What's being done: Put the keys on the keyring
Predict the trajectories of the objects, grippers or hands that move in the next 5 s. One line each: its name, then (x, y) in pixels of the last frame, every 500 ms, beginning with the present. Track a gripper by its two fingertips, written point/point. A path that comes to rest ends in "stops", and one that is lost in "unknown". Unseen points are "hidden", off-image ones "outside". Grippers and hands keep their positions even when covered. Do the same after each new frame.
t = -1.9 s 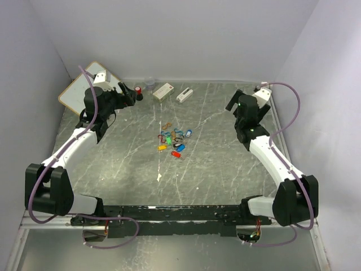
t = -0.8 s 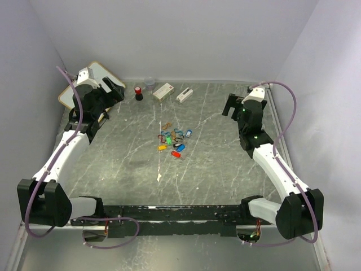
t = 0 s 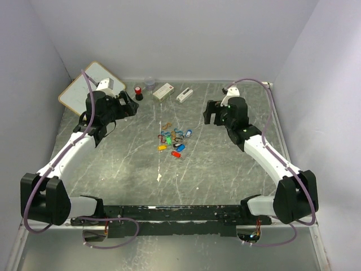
red S-shaped carabiner keyring: (161, 139) (161, 139) (161, 139) (161, 139) (161, 139) (161, 139) (161, 139) (159, 139) (157, 138) (153, 137) (153, 137)
robot's left gripper: (123, 108)/(138, 105) (135, 124)/(149, 122) (143, 128)/(156, 127) (148, 136)/(163, 136) (157, 135)/(171, 134) (163, 137)/(176, 136) (163, 138)/(177, 137) (160, 138)/(175, 137) (150, 134)/(165, 133) (147, 129)/(162, 127) (147, 138)/(161, 136)
robot's right gripper: (203, 114)/(221, 112) (188, 131)/(204, 128) (185, 138)/(196, 135) (182, 143)/(199, 138) (187, 135)/(207, 132) (193, 130)/(213, 128) (194, 132)/(214, 129) stops

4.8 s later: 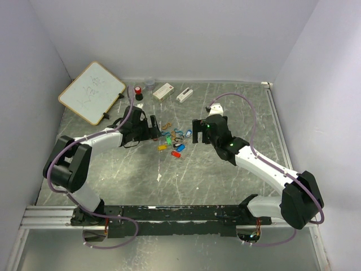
robot's left gripper: (147, 138)/(161, 135) (149, 139)/(163, 136) (151, 138)/(165, 135) (154, 133)/(167, 130) (149, 134)/(162, 132) (149, 136)/(161, 136) (148, 135)/(158, 135) (152, 133)/(158, 134) stops

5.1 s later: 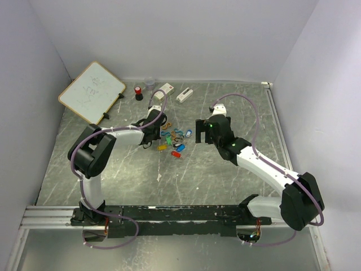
key with red tag: (177, 155) (177, 155) (177, 155) (177, 155) (177, 155) (177, 155) (177, 154) (178, 154) (179, 152) (181, 149) (184, 145)
robot's left gripper: (155, 135)/(155, 135) (154, 137)/(154, 137) (154, 134)/(154, 134) (155, 134)/(155, 134) (154, 135)/(154, 135) (154, 135)/(154, 135) (154, 135)/(154, 135) (154, 135)/(154, 135) (154, 135)/(154, 135) (162, 133)/(162, 133) (173, 132)/(173, 132)
robot's right gripper: (197, 133)/(217, 131) (193, 140)/(210, 136) (187, 151)/(195, 148) (183, 153)/(188, 151) (180, 155)/(185, 153) (180, 157)/(184, 155) (180, 157)/(183, 156) (181, 157)/(182, 156) (183, 153)/(183, 153) (186, 146)/(186, 146) (186, 143)/(186, 142)

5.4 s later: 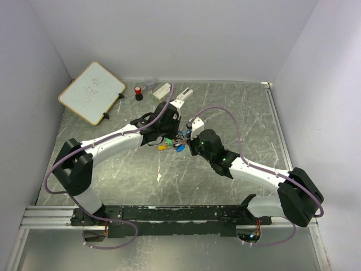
red S-shaped carabiner keyring: (179, 137) (180, 139) (182, 139) (182, 139) (182, 139) (182, 139) (182, 138) (182, 137) (175, 133) (167, 129) (158, 127)
key with red tag: (186, 142) (185, 142) (184, 142) (184, 141) (184, 141) (184, 141) (184, 141) (184, 140) (175, 137) (166, 133) (156, 131)
robot's left gripper: (178, 133)/(178, 133) (180, 135)/(180, 135) (181, 136)/(181, 136) (181, 136)/(181, 136) (181, 136)/(181, 136) (181, 136)/(181, 136) (181, 135)/(181, 135) (182, 134)/(182, 134) (181, 130)/(181, 130) (167, 124)/(167, 124) (160, 125)/(160, 125)
robot's right gripper: (186, 141)/(187, 140) (186, 140)/(186, 139) (185, 139)/(186, 138) (184, 139)/(185, 138) (184, 139)/(184, 138) (183, 140)/(184, 139) (182, 141)/(183, 141) (182, 142)/(183, 142) (181, 147)/(186, 143) (191, 146)/(199, 143) (191, 145)/(198, 142)

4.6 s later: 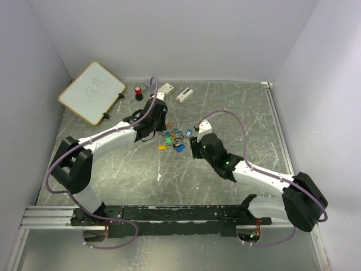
red S-shaped carabiner keyring: (165, 129) (155, 126) (145, 123) (144, 123) (142, 123) (144, 123) (147, 123) (152, 122) (154, 122) stops
key with red tag: (161, 133) (154, 130) (146, 128) (144, 128) (143, 128) (145, 128) (149, 129) (153, 129) (155, 128) (156, 127) (157, 125)
robot's left gripper: (164, 124)/(164, 124) (156, 126)/(156, 126) (145, 121)/(145, 121) (141, 120)/(143, 118) (139, 122)/(143, 120) (140, 124)/(143, 123) (146, 124)/(148, 122) (150, 122)/(153, 120) (152, 122)/(155, 120) stops
robot's right gripper: (191, 146)/(199, 143) (191, 145)/(199, 142) (191, 145)/(199, 142) (191, 144)/(199, 141) (191, 144)/(199, 141) (174, 138)/(181, 134) (155, 136)/(164, 127) (155, 139)/(164, 129) (154, 135)/(162, 127) (153, 132)/(160, 125) (154, 127)/(156, 124)

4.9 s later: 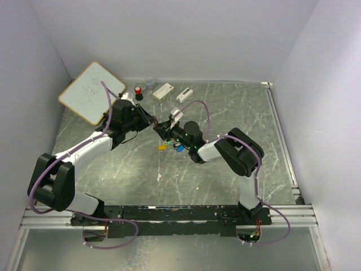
red S-shaped carabiner keyring: (155, 120) (157, 122) (162, 133) (172, 119) hidden (210, 112) (212, 116) (213, 119) hidden hidden hidden
key with red tag: (156, 125) (158, 126) (167, 134) (175, 117) hidden hidden hidden (217, 121) hidden hidden hidden
robot's left gripper: (153, 121)/(156, 120) (153, 122)/(157, 120) (154, 120)/(158, 117) (149, 117)/(154, 114) (148, 118)/(153, 115) (148, 121)/(153, 117) (147, 122)/(154, 117) (147, 124)/(156, 119) (149, 128)/(158, 123) (152, 133)/(161, 129) (152, 134)/(161, 130)
robot's right gripper: (154, 127)/(157, 124) (157, 128)/(157, 127) (165, 134)/(165, 134) (173, 119)/(174, 119) (206, 116)/(206, 116) (213, 113)/(213, 113) (211, 116)/(214, 116) (213, 114)/(225, 115) (204, 119)/(213, 119) (189, 131)/(198, 129) (186, 129)/(195, 127)

